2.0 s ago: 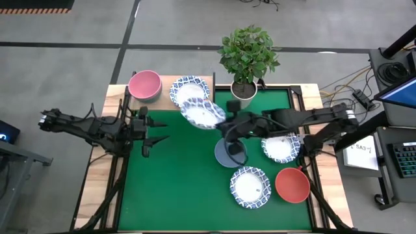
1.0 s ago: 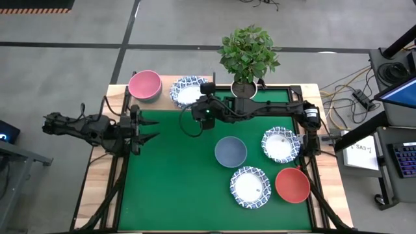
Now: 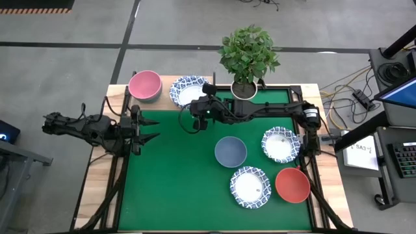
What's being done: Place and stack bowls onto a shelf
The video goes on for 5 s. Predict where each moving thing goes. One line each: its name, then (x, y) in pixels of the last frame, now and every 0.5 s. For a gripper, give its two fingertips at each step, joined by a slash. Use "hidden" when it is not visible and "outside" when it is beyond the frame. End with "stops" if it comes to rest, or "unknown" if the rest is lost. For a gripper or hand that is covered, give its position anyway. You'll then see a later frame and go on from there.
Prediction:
robot's left gripper: (159, 124)/(159, 133) (159, 124)/(159, 133) (159, 124)/(159, 133) (159, 124)/(159, 133) (160, 124)/(160, 133) (163, 126)/(163, 135) (181, 138)/(180, 147) (206, 151)/(205, 161) (220, 163)/(218, 172) (224, 162)/(222, 170) (222, 166)/(222, 167)
robot's right gripper: (193, 103)/(193, 102) (190, 103)/(190, 103) (190, 104)/(190, 104) (198, 101)/(198, 101) (200, 101)/(200, 101) (205, 118)/(205, 118) (229, 149)/(229, 149) (239, 148)/(239, 148) stops

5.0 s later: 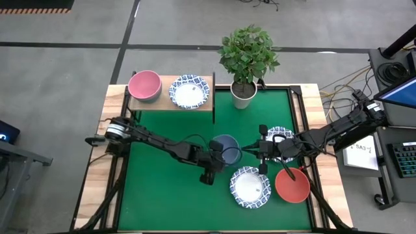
blue bowl: (224, 150) (195, 124) (165, 99) (142, 78) (142, 76) (145, 80) (146, 84) stops
robot's left gripper: (222, 166)/(222, 167) (213, 173)/(213, 173) (181, 137)/(181, 137) (150, 96)/(150, 96) (150, 90)/(150, 90) (153, 96)/(153, 96) (155, 98)/(155, 98) (153, 93)/(155, 98) (155, 85)/(158, 90) (157, 93)/(158, 94) (153, 89)/(155, 90)

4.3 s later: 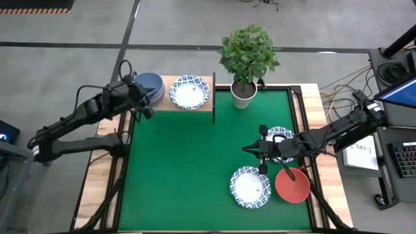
blue and white patterned plate: (250, 187) (250, 187) (250, 187) (250, 187) (250, 187) (250, 187) (250, 187) (250, 187) (250, 187) (248, 187) (233, 179)
robot's left gripper: (155, 89)/(156, 91) (157, 93)/(158, 95) (131, 76)/(133, 77) (133, 78)/(134, 79) (133, 81)/(134, 82) (152, 89)/(153, 90) (165, 111)/(165, 112) (170, 129)/(170, 131) (171, 134)/(171, 136) stops
robot's right gripper: (241, 149)/(241, 149) (241, 149)/(241, 149) (241, 149)/(241, 149) (241, 149)/(241, 149) (241, 149)/(241, 149) (241, 149)/(241, 149) (236, 155)/(236, 155) (238, 170)/(238, 169) (241, 174)/(240, 166) (241, 173)/(241, 169) (232, 167)/(232, 167)

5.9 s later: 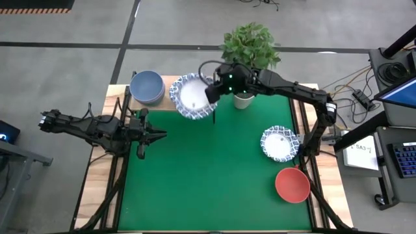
blue and white patterned plate: (196, 96) (194, 86) (193, 87) (192, 89) (191, 91) stops
red bowl: (292, 185) (292, 185) (292, 185) (292, 185) (292, 185) (292, 185) (292, 185) (292, 185) (292, 185) (290, 185) (278, 182)
robot's right gripper: (210, 86)/(210, 86) (209, 79)/(209, 79) (206, 80)/(206, 80) (204, 81)/(207, 79) (199, 92)/(202, 88) (215, 127)/(217, 122) (240, 156)/(243, 152) (265, 185)/(270, 182) (275, 187)/(279, 185) (271, 188)/(275, 186) (269, 193)/(269, 193)

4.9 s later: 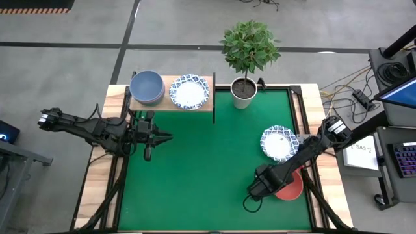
red bowl: (286, 183) (247, 176) (209, 170) (206, 174) (207, 178) (208, 178) (205, 177) (205, 173) (203, 161) (175, 119) (146, 83)
robot's left gripper: (172, 135)/(172, 137) (177, 139)/(177, 141) (175, 148)/(174, 150) (187, 163)/(182, 173) (197, 169)/(191, 178) (199, 177)/(195, 182) (194, 183)/(194, 183) (195, 182)/(195, 182) (194, 180)/(194, 180) (178, 132)/(178, 132) (153, 96)/(153, 96)
robot's right gripper: (270, 191)/(270, 191) (246, 203)/(246, 203) (215, 187)/(215, 187) (217, 189)/(217, 189) (219, 190)/(219, 190) (219, 190)/(219, 190) (218, 189)/(218, 189) (216, 188)/(212, 181) (216, 177)/(211, 168) (234, 174)/(229, 165) (238, 175)/(233, 167)

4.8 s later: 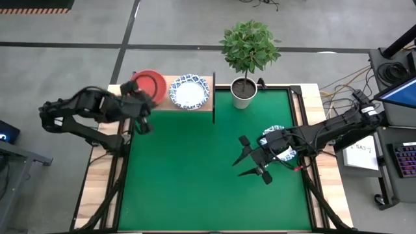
red bowl: (148, 87) (143, 78) (145, 84) stops
robot's left gripper: (158, 105)/(158, 105) (154, 91)/(154, 91) (156, 92)/(156, 92) (156, 93)/(158, 96) (155, 85)/(156, 87) (155, 94)/(156, 95) (144, 83)/(146, 84) (138, 85)/(139, 86) (138, 85)/(140, 86) (139, 89)/(140, 90) (138, 89)/(139, 90)

